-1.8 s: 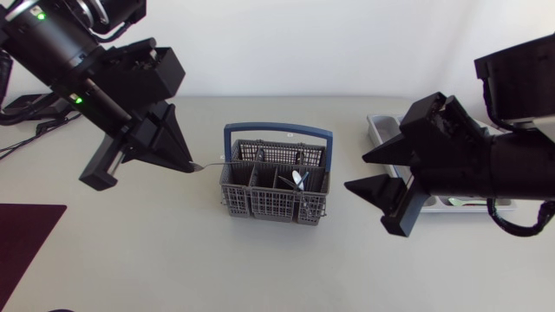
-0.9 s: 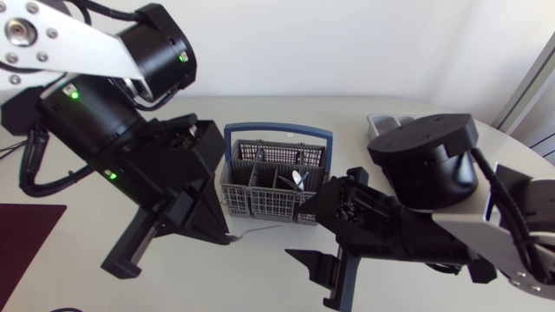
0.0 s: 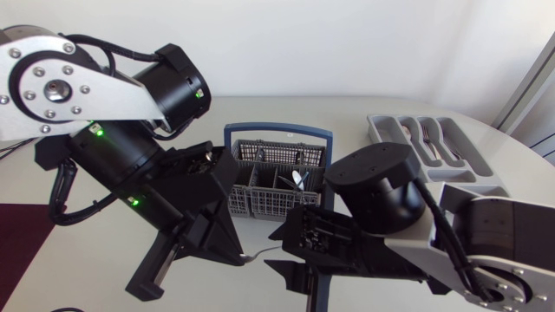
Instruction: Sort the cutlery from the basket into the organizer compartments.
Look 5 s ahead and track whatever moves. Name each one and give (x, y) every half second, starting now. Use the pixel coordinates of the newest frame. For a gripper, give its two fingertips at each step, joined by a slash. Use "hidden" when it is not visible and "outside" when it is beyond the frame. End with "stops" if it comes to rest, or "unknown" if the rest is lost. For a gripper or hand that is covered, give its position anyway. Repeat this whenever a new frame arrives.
metal teaspoon: (266, 250) (263, 250) (272, 263) (348, 235) (423, 208) (458, 194) (465, 193) (465, 197) stops
robot's left gripper: (239, 272)/(239, 272) (237, 262)/(235, 268) (258, 162)/(265, 197) (245, 127)/(267, 154) (242, 139)/(264, 166) (240, 146)/(265, 176) (244, 149)/(268, 180) (248, 154)/(272, 186) (264, 164)/(283, 201) (282, 172)/(293, 209) (292, 186)/(295, 205)
robot's right gripper: (265, 264)/(270, 240) (262, 255)/(263, 252) (281, 268)/(281, 268) (377, 234)/(377, 234) (430, 218)/(430, 218) (462, 198)/(462, 198) (469, 197)/(469, 197) (472, 200)/(476, 185) (484, 206)/(498, 173) (463, 221)/(479, 186) (445, 223)/(460, 188)

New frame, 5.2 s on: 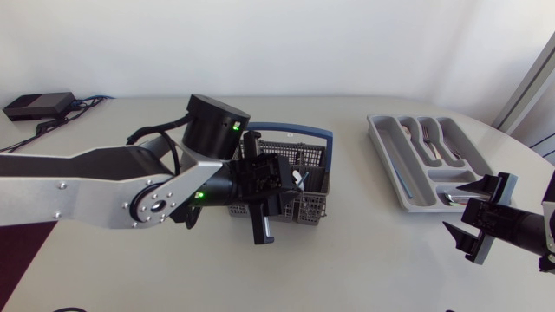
metal table knife: (297, 191) (300, 188) (302, 180) (299, 156) (303, 153) (312, 165) (320, 176) (326, 182) (364, 182) (442, 155) (480, 128)
robot's left gripper: (295, 187)/(297, 201) (300, 187)/(300, 189) (301, 166)/(301, 166) (303, 118)/(303, 118) (302, 115)/(302, 115) (317, 135)/(317, 135) (327, 146)/(327, 146) (334, 124)/(337, 132) (299, 15)/(328, 33) (278, 107)/(300, 138) (270, 132)/(290, 165)
robot's right gripper: (441, 225)/(456, 190) (438, 231)/(452, 196) (436, 229)/(451, 193) (423, 234)/(438, 194) (385, 210)/(400, 164) (336, 209)/(344, 169) (306, 203)/(309, 189) (308, 204)/(308, 203) (356, 212)/(357, 211) (433, 172)/(434, 172) (474, 141)/(474, 141)

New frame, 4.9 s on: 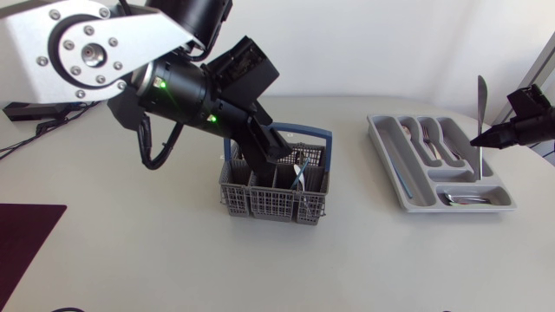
metal table knife: (480, 128) (480, 127) (471, 135) (456, 148) (454, 147) hidden hidden hidden hidden hidden hidden
blue straw: (297, 179) (297, 179) (297, 179) (297, 179) (297, 179) hidden hidden hidden (285, 130) (292, 139) (299, 145)
robot's left gripper: (271, 129)/(291, 162) (268, 142)/(288, 177) (271, 143)/(291, 180) (269, 161)/(287, 198) (288, 163)/(305, 194) (299, 173)/(308, 189) (303, 173)/(305, 176) (301, 159)/(301, 159) (293, 113)/(293, 113) (294, 119)/(294, 119) (303, 124)/(304, 124)
robot's right gripper: (470, 145)/(470, 145) (473, 141)/(473, 141) (465, 151)/(466, 151) (455, 157)/(465, 157) (461, 144)/(488, 144) (440, 160)/(470, 155) (414, 165)/(444, 154) (391, 178)/(419, 161) (356, 193)/(382, 163) (310, 190)/(329, 161) (293, 175)/(302, 161)

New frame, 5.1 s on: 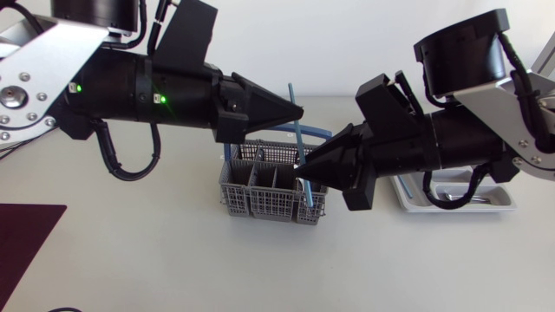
blue straw: (300, 146) (304, 150) (349, 161) (414, 151) (408, 160) (405, 175) (405, 179) stops
robot's left gripper: (302, 123)/(302, 124) (281, 79)/(301, 84) (238, 48)/(266, 43) (242, 124)/(276, 146) (257, 160)/(287, 184) (264, 167)/(293, 188) (273, 167)/(305, 183) (280, 171)/(311, 183) (289, 171)/(311, 179) (296, 178)/(307, 182) (305, 176)/(307, 177)
robot's right gripper: (292, 175)/(300, 164) (292, 178)/(292, 178) (347, 179)/(347, 178) (411, 167)/(412, 167) (406, 168)/(406, 168) (402, 181)/(408, 181) (406, 176)/(431, 175) (405, 184)/(432, 182) (403, 184)/(430, 181) (401, 185)/(429, 182) (397, 187)/(424, 184)

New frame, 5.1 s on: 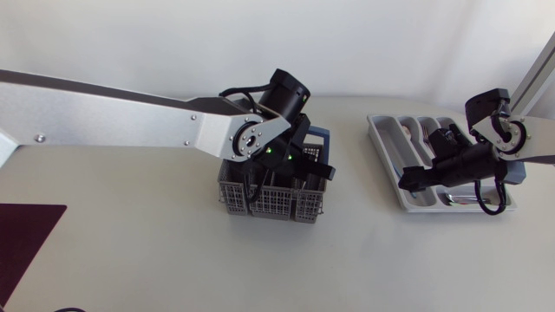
white plastic spoon: (303, 186) (301, 179) (299, 172) (307, 148) (322, 171) (331, 224) (332, 244) (334, 264) (351, 254) (425, 190) (470, 181)
robot's left gripper: (306, 176)/(308, 176) (306, 177)/(306, 177) (318, 168)/(318, 168) (310, 136)/(310, 136) (323, 161)/(323, 161) (333, 230)/(333, 230) (331, 256)/(331, 256) (333, 265)/(333, 268) (326, 168)/(340, 200) (253, 127)/(281, 154) (205, 128)/(234, 148)
robot's right gripper: (397, 188)/(424, 184) (397, 188)/(424, 184) (386, 186)/(413, 177) (371, 170)/(395, 150) (348, 207)/(361, 173) (334, 259)/(339, 216) (327, 283)/(326, 256) (324, 281)/(323, 279) (339, 263)/(339, 263) (420, 189)/(420, 189) (476, 179)/(476, 179)

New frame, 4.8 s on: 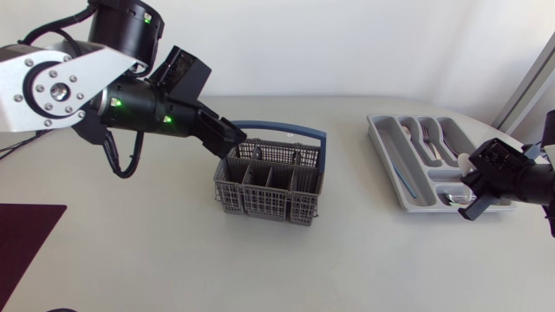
white plastic spoon: (467, 178) (474, 187) (477, 194) (474, 197) (471, 200) stops
gray cutlery basket with blue handle: (270, 175) (270, 175) (270, 175) (270, 175) (270, 175) (267, 172) (265, 168) (265, 165) stops
robot's left gripper: (218, 124)/(247, 146) (196, 126)/(226, 146) (191, 129)/(222, 149) (174, 126)/(206, 144) (164, 155)/(192, 170) (184, 173)/(209, 190) (191, 174)/(215, 191) (192, 171)/(215, 187) (189, 167)/(212, 182) (152, 139)/(183, 154) (123, 144)/(159, 160)
robot's right gripper: (461, 182)/(461, 182) (479, 190)/(479, 190) (471, 204)/(485, 190) (479, 198)/(507, 172) (385, 202)/(410, 177) (332, 191)/(355, 172) (314, 175)/(336, 158) (313, 170)/(335, 154) (320, 173)/(343, 156) (350, 160)/(381, 143) (393, 158)/(432, 140)

